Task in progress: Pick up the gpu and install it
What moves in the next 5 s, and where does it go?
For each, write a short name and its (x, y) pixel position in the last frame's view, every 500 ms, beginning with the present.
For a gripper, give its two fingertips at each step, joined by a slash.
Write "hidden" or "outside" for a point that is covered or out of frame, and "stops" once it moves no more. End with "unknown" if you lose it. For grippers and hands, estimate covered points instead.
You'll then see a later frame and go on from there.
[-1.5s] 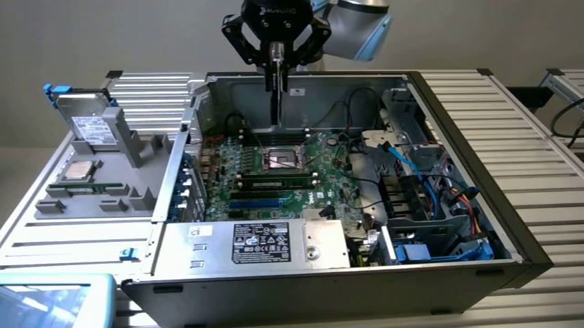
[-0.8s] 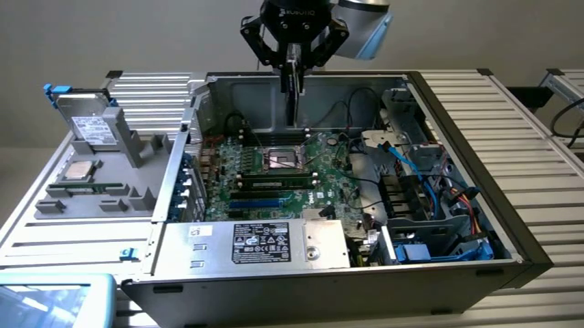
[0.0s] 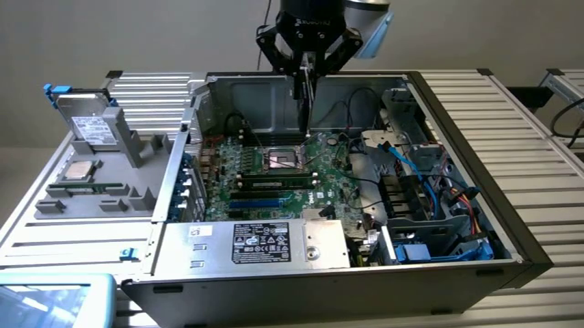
graphics card: (306, 101) (313, 102) (320, 103) (321, 103) (321, 103) (321, 103) (320, 103) (319, 103) (318, 103) stops
gripper: (310, 94)/(298, 94) (322, 96)/(309, 96) (325, 96)/(312, 96) (325, 96)/(312, 96) (325, 96)/(312, 96) (325, 96)/(312, 96) (324, 96)/(311, 97) stops

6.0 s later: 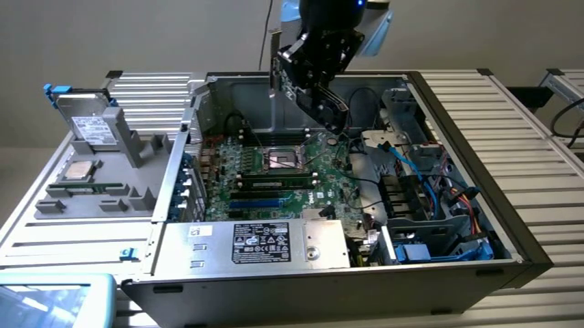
graphics card: (312, 98) (309, 98) (308, 98) (307, 98) (305, 99) (304, 100) (303, 101) (303, 102) (304, 104) (306, 107) (307, 109)
gripper: (317, 99)/(308, 103) (316, 99)/(308, 104) (315, 100)/(308, 105) (314, 101)/(308, 106) (314, 101)/(308, 107) (313, 102)/(308, 109) (312, 103)/(309, 110) (312, 104)/(310, 111) (314, 105)/(313, 113) (317, 106)/(316, 114) (317, 108)/(318, 116)

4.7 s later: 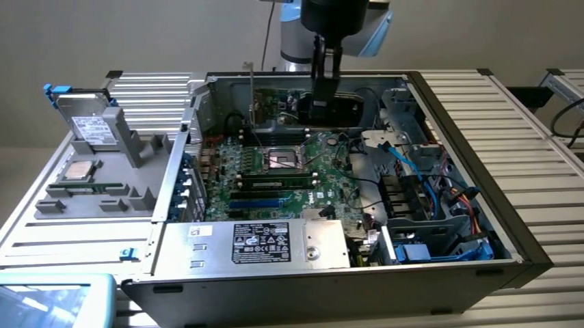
graphics card: (307, 108) (307, 110) (308, 111) (306, 111) (301, 112) (295, 112) (286, 113) (279, 115) (277, 118) (274, 123) (272, 130)
gripper: (317, 107)/(317, 115) (318, 109)/(318, 117) (318, 110)/(319, 118) (317, 111)/(318, 118) (313, 111)/(314, 118) (306, 111)/(307, 118) (296, 112)/(297, 119) (291, 113)/(291, 120) (289, 116)/(289, 124) (287, 122)/(287, 130) (285, 129)/(285, 136)

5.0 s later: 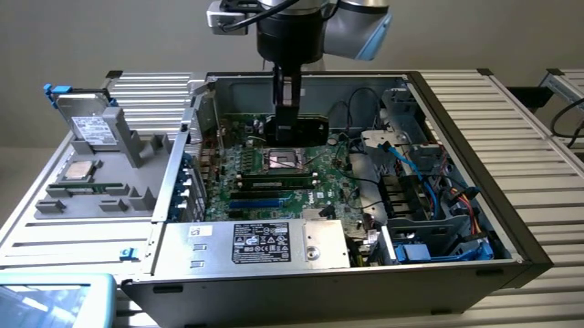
graphics card: (272, 130) (270, 138) (268, 144) (265, 149) (261, 153) (259, 155) (257, 157) (257, 163) (257, 168) stops
gripper: (285, 129)/(285, 136) (283, 136)/(283, 144) (281, 143)/(281, 151) (278, 148)/(278, 157) (274, 152)/(274, 161) (272, 153)/(272, 161) (269, 155)/(268, 163) (270, 161)/(270, 169) (270, 165)/(270, 174) stops

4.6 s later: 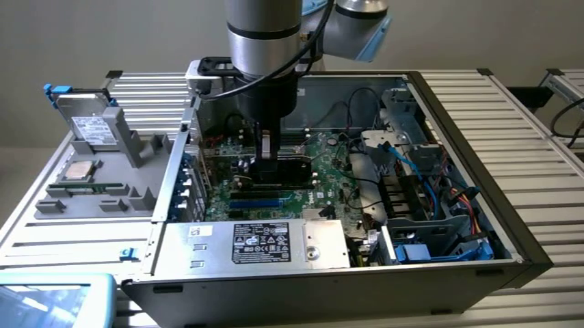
graphics card: (257, 170) (257, 171) (257, 172) (256, 173) (255, 174) (255, 176) (253, 177) (252, 180) (250, 182) stops
gripper: (270, 167)/(270, 176) (270, 167)/(270, 176) (270, 168)/(270, 176) (269, 168)/(269, 177) (267, 170)/(267, 178) (267, 173)/(267, 182) (266, 175)/(266, 184) (265, 178)/(265, 187) (264, 181)/(263, 190) stops

